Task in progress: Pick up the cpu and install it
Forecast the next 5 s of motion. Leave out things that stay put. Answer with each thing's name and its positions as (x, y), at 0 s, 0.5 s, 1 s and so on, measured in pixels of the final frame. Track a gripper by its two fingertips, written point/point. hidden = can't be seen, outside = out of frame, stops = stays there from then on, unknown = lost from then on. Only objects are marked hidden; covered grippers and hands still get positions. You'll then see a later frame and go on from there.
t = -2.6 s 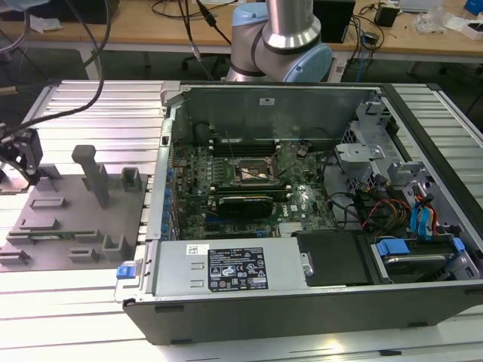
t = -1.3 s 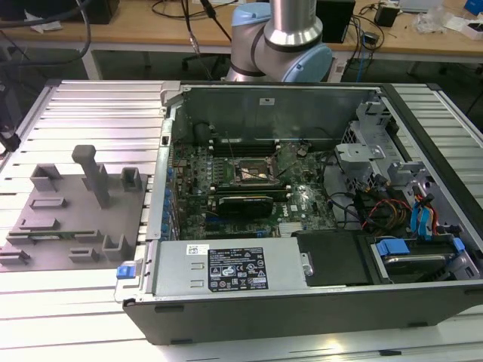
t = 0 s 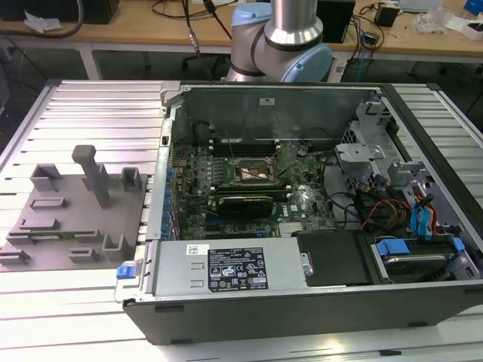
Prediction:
square silver CPU chip: hidden hidden hidden hidden hidden hidden (12, 108) (20, 108) (29, 108) (39, 108) (49, 108)
gripper: (2, 131)/outside outside outside outside (0, 111)/outside (14, 111)/outside (31, 111)/outside (47, 111)/(11, 111) (54, 111)/(19, 111) (63, 111)/(28, 111) (73, 111)/(38, 111)

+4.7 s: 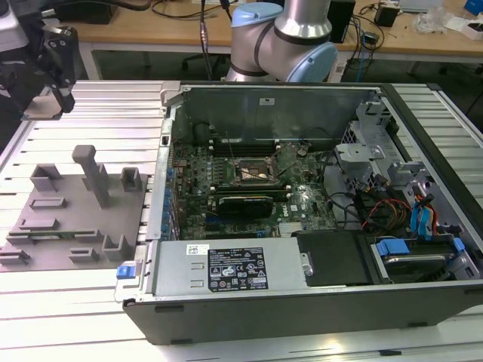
square silver CPU chip: (43, 108) (53, 108) (62, 108) (72, 108) (80, 108) (89, 108) (102, 108) (114, 108) (123, 108) (134, 108) (149, 108)
gripper: (67, 111)/(32, 111) (78, 111)/(43, 111) (86, 111)/(51, 111) (94, 111)/(59, 111) (100, 111)/(65, 111) (112, 111)/(78, 111) (121, 111)/(87, 111) (134, 111)/(100, 111) (144, 111)/(110, 111) (154, 111)/(120, 111) (172, 111)/(139, 111)

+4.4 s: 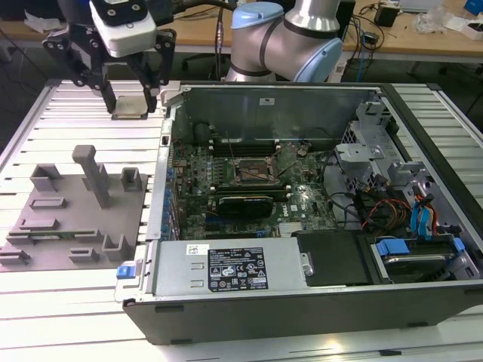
square silver CPU chip: (131, 108) (146, 108) (161, 107) (177, 107) (192, 107) (207, 107) (222, 107) (235, 108) (245, 111) (250, 116) (252, 121)
gripper: (151, 111)/(117, 111) (168, 111)/(134, 111) (182, 111)/(149, 111) (197, 111)/(164, 111) (213, 111)/(181, 111) (228, 111)/(195, 111) (238, 111)/(206, 111) (251, 111)/(219, 112) (262, 113)/(230, 113) (265, 118)/(234, 118) (266, 124)/(236, 124)

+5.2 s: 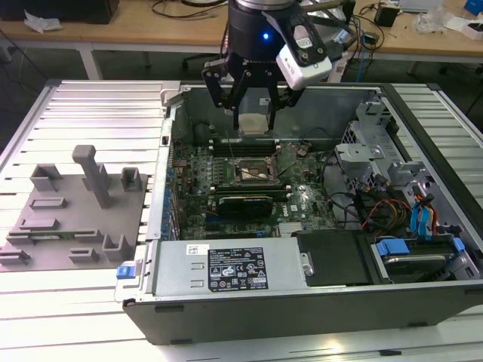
square silver CPU chip: (253, 124) (255, 129) (257, 133) (257, 134) (256, 135) (255, 136) (256, 138) (256, 139) stops
gripper: (266, 126)/(237, 127) (269, 132)/(240, 132) (270, 135)/(242, 136) (270, 137)/(243, 137) (269, 138)/(242, 138) (268, 139)/(241, 139) (266, 139)/(241, 139) (265, 140)/(240, 140) (267, 141)/(243, 141) stops

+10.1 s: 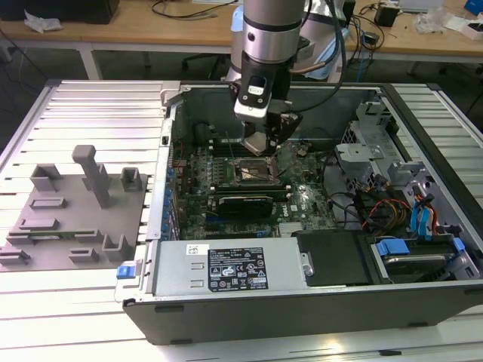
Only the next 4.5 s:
square silver CPU chip: (257, 143) (257, 144) (257, 144) (257, 144) (257, 144) (257, 144) (257, 147) (257, 149) (256, 152) (256, 155)
gripper: (268, 152)/(251, 139) (267, 153)/(252, 139) (267, 154)/(253, 139) (265, 155)/(255, 139) (264, 155)/(256, 139) (264, 156)/(257, 139) (263, 157)/(257, 140) (263, 161)/(257, 144) (262, 165)/(256, 148) (261, 167)/(256, 151)

